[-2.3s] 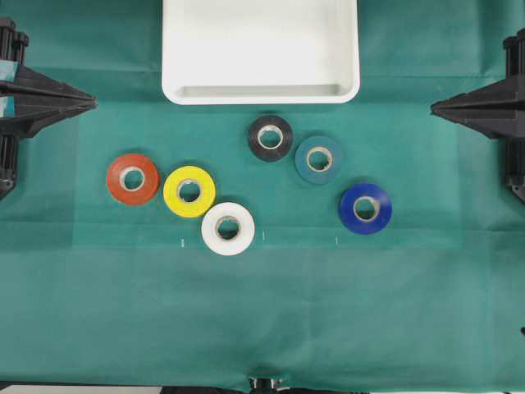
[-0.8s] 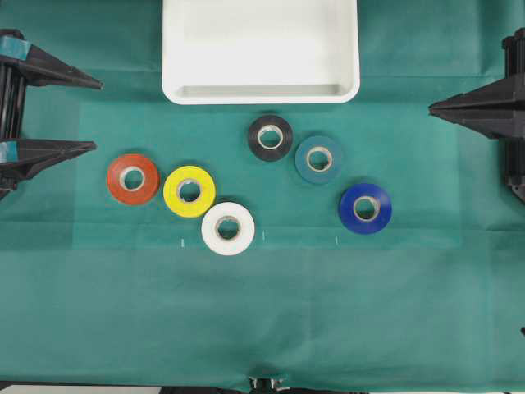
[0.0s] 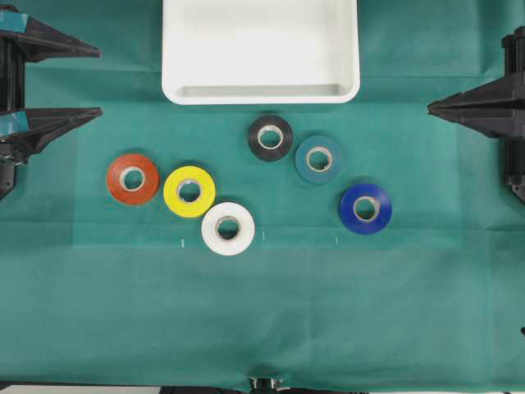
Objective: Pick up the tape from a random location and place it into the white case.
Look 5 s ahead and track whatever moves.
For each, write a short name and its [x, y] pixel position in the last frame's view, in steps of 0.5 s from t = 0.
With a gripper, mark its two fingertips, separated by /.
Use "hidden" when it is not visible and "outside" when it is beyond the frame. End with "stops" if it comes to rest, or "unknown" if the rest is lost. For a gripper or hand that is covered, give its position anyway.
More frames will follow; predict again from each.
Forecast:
robot's left gripper: [99, 48]/[100, 122] [104, 47]/[105, 121] [175, 44]/[178, 118] [256, 38]/[261, 113] [268, 36]/[273, 111] [269, 51]/[273, 123] [264, 65]/[266, 134] [264, 71]/[262, 141] [264, 71]/[262, 141] [268, 80]/[265, 149] [270, 109]/[267, 170]
robot's right gripper: [457, 99]/[457, 94] [455, 100]/[455, 95] [453, 100]/[453, 95] [452, 100]/[452, 95] [451, 101]/[450, 96] [451, 101]/[450, 96] [450, 102]/[449, 97] [448, 102]/[448, 97] [448, 102]/[447, 97] [447, 102]/[447, 97] [443, 104]/[442, 99]

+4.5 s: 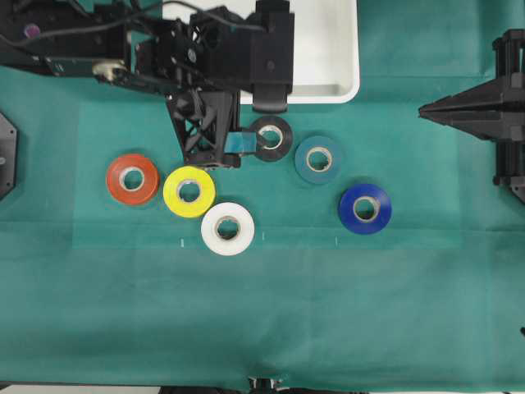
black tape roll: [270, 138] [270, 138] [270, 138] [270, 138] [270, 138] [269, 139] [267, 140] [267, 137] [264, 129] [252, 113] [242, 98]
robot's left gripper: [268, 81]/[265, 149] [270, 111]/[268, 171] [275, 124]/[272, 180] [276, 131]/[274, 185] [273, 137]/[271, 188] [271, 136]/[269, 187] [265, 156]/[265, 166] [266, 155]/[266, 166] [271, 143]/[270, 155] [258, 126]/[257, 139] [251, 108]/[250, 123]
robot's right gripper: [446, 103]/[446, 98] [442, 104]/[442, 99] [440, 104]/[439, 100] [436, 106]/[436, 101] [436, 106]/[436, 101] stops

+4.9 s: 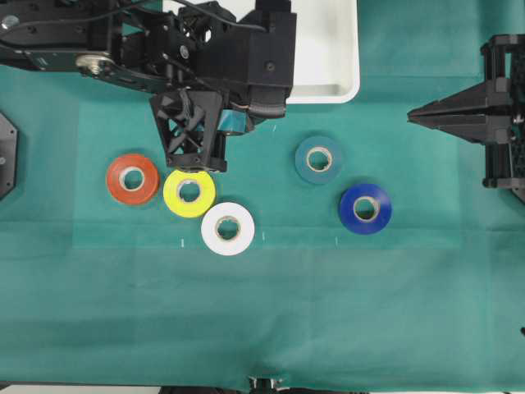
black tape roll: [242, 98] [242, 97] [242, 95] [242, 93] [241, 35] hidden hidden hidden [241, 0] [243, 9] [244, 18]
robot's left gripper: [252, 111]/[251, 125] [251, 109]/[250, 123] [251, 109]/[250, 124] [251, 105]/[250, 120] [247, 43]/[248, 57] outside/[240, 6] outside outside outside [254, 13]/[257, 26] [249, 29]/[253, 40]

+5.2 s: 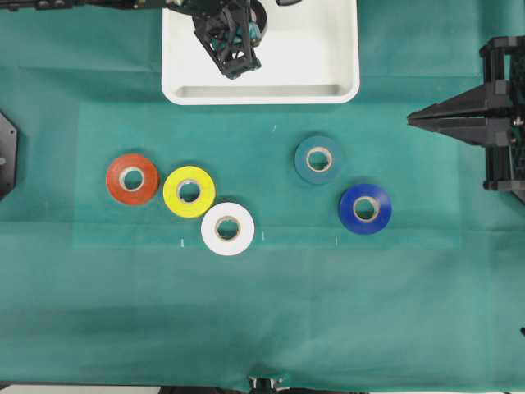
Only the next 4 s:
black tape roll: [244, 20] [246, 28] [250, 31] [251, 34] stops
robot's left gripper: [251, 33]/[255, 43] [253, 41]/[256, 50] [251, 24]/[264, 62] [249, 22]/[263, 66] [240, 4]/[255, 51] outside/[249, 40] outside/[249, 37] outside/[249, 35] unknown

